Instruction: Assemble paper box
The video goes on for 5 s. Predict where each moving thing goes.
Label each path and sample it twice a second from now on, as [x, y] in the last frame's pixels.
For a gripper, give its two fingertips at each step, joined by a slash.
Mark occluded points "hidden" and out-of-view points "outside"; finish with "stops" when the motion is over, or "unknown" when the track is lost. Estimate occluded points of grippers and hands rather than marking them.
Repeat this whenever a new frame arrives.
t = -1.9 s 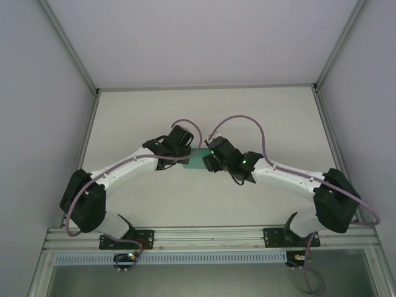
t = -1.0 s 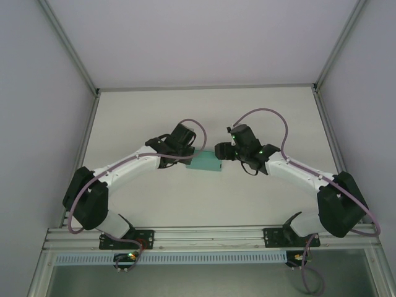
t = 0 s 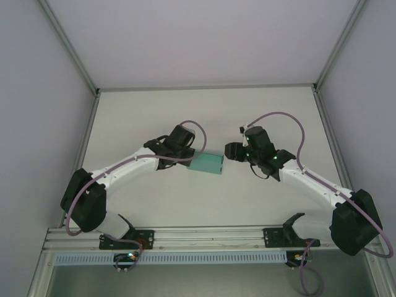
teal paper box: [206, 163] [205, 163] [204, 162] [204, 163] [204, 165] [202, 165] [201, 165] stops
robot's left gripper: [188, 154]/[188, 154] [188, 154]/[188, 154] [186, 154]/[186, 154] [187, 155]/[187, 155] [187, 155]/[187, 155] [181, 158]/[190, 161] [172, 153]/[187, 154] [177, 155]/[187, 153] stops
robot's right gripper: [226, 147]/[237, 148] [222, 154]/[231, 154] [221, 156]/[229, 157] [223, 147]/[232, 147] [220, 155]/[228, 155] [220, 154]/[227, 154] [218, 155]/[225, 155] [217, 155]/[225, 155] [216, 156]/[224, 156] [212, 157]/[222, 156] [214, 152]/[224, 151]

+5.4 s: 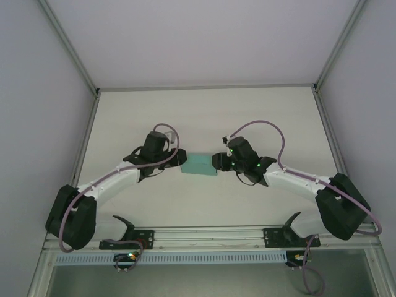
teal paper box: [199, 164] [200, 161] [201, 160] [207, 164] [207, 164] [207, 164] [206, 162] [206, 157] hidden hidden hidden
robot's left gripper: [181, 157]/[186, 156] [183, 156]/[185, 156] [183, 154]/[188, 153] [175, 156]/[193, 157] [162, 144]/[182, 143] [138, 158]/[159, 153] [134, 161]/[155, 155] [133, 160]/[154, 154] [133, 161]/[154, 154] [134, 162]/[155, 156] [111, 153]/[132, 144]
robot's right gripper: [213, 158]/[219, 158] [217, 156]/[218, 156] [216, 155]/[219, 155] [211, 148]/[225, 146] [206, 159]/[215, 139] [205, 172]/[202, 152] [205, 170]/[203, 159] [207, 152]/[207, 144] [209, 152]/[210, 137] [207, 167]/[210, 145] [253, 129]/[276, 123]

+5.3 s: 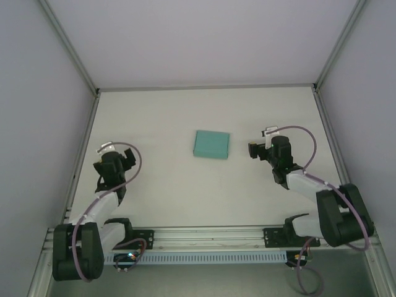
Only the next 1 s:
robot's left gripper: [104, 158]/[125, 149] [105, 149]/[126, 141] [106, 148]/[127, 141]
robot's right gripper: [253, 141]/[275, 137] [265, 136]/[286, 136] [263, 135]/[284, 134]

